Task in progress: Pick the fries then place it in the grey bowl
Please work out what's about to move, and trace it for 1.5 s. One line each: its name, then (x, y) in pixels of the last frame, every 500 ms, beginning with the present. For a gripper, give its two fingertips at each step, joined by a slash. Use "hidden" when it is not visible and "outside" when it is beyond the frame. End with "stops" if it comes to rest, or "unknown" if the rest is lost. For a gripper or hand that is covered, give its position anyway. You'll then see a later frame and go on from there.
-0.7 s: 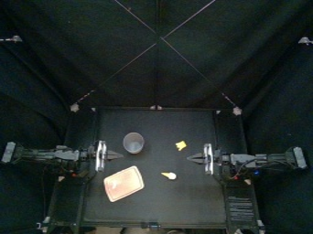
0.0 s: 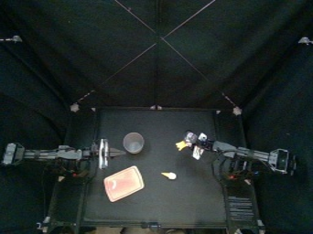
left gripper: (126, 152)/(126, 153) (124, 144)/(124, 145) (123, 138)/(123, 139) (122, 134)/(122, 135)

